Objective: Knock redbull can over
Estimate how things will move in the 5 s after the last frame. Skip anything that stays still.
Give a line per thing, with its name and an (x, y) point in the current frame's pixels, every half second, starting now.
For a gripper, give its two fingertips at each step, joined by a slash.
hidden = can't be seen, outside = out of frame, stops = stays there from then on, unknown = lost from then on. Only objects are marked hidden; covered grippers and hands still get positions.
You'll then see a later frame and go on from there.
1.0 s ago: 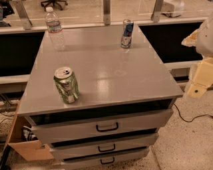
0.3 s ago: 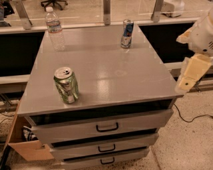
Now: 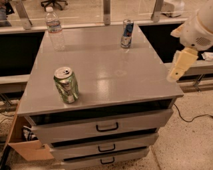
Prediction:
blue and silver Red Bull can: (127, 34) (127, 34) (127, 34) (127, 34) (127, 34) (127, 34) (127, 34) (121, 38) (112, 51) stops
robot gripper with yellow fingers: (170, 80)/(171, 34) (159, 67)/(164, 27) (148, 57)/(156, 24) (139, 53)/(148, 25) (131, 50)/(141, 26) (123, 47)/(134, 26) (118, 45)/(129, 25) (114, 44)/(122, 26) (111, 44)/(117, 27) (116, 45)/(121, 27) (128, 42)/(135, 22)

